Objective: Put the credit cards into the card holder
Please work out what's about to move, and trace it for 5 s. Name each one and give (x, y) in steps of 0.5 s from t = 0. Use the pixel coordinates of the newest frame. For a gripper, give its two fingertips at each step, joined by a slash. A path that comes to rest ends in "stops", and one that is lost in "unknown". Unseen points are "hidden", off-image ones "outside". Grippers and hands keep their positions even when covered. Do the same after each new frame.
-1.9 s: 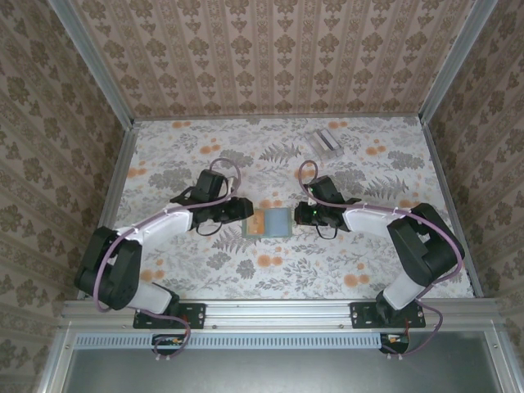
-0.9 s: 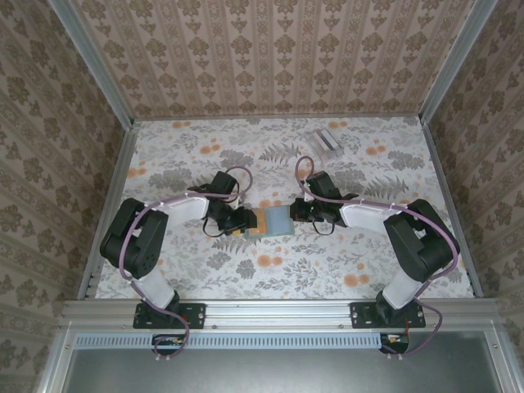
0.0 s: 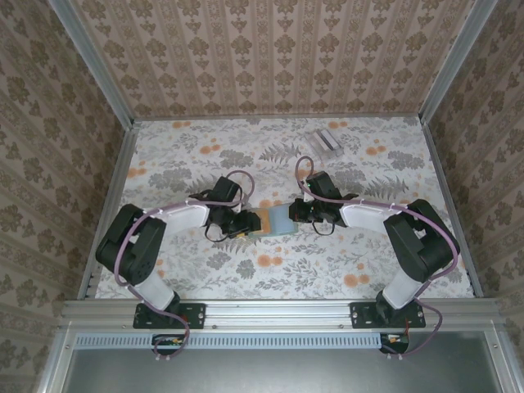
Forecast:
robot's left gripper: (248, 233)/(259, 229) (262, 217)/(272, 215) (272, 218)/(282, 217) (275, 222)/(281, 221) (276, 222)/(278, 222) (272, 227)/(275, 227) (273, 226)/(275, 225) (271, 225)/(273, 224) (258, 225)/(261, 223) stops
robot's right gripper: (289, 214)/(290, 214) (285, 212)/(286, 213) (292, 215)/(298, 217) (295, 211)/(299, 213) (295, 213)/(296, 213) (294, 211)/(295, 211) (284, 209)/(284, 209) (279, 211)/(280, 211) (275, 214)/(275, 214) stops

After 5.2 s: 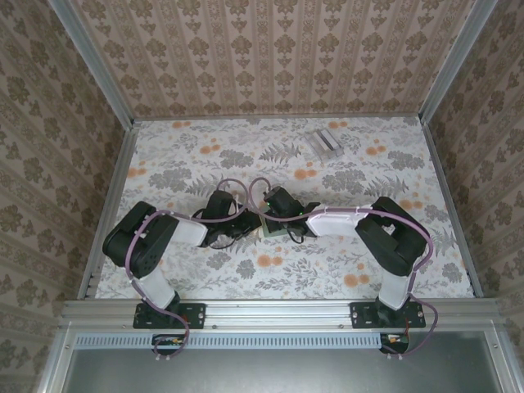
robot's left gripper: (260, 225)/(262, 224) (259, 225)/(261, 224) (252, 232)/(254, 230) (231, 227)/(235, 225) (223, 235)/(228, 234) (223, 239)/(228, 237) (224, 240)/(229, 238) (224, 241)/(229, 239) (224, 241)/(229, 239) (223, 240)/(228, 238) (219, 241)/(225, 238)

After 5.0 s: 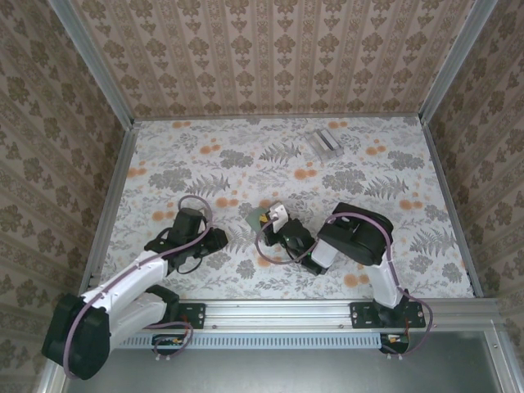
robot's left gripper: (219, 241)/(225, 238) (219, 242)/(225, 239) (220, 240)/(226, 238) (222, 244)/(227, 241) (223, 247)/(229, 244) (223, 245)/(230, 242) (224, 245)/(230, 242) (224, 244)/(231, 242) (212, 239)/(228, 234) (189, 192)/(219, 193) (172, 191)/(200, 199)
robot's right gripper: (264, 219)/(264, 219) (258, 215)/(261, 213) (254, 209)/(262, 205) (265, 207)/(269, 205) (264, 216)/(268, 215) (265, 220)/(267, 220) (264, 216)/(266, 215) (265, 216)/(266, 215) (266, 214)/(271, 211) (310, 173)/(342, 164) (355, 200)/(386, 197)

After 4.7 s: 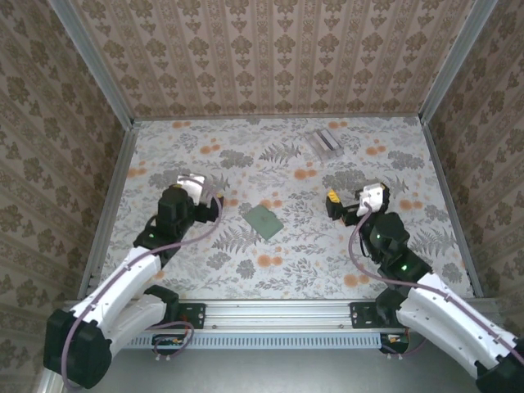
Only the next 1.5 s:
robot's left gripper: (186, 187)/(216, 195) (163, 191)/(192, 195) (160, 188)/(188, 189) (160, 187)/(188, 188)
robot's right gripper: (333, 190)/(366, 182) (355, 202)/(385, 201) (352, 178)/(381, 178) (351, 179)/(380, 180)

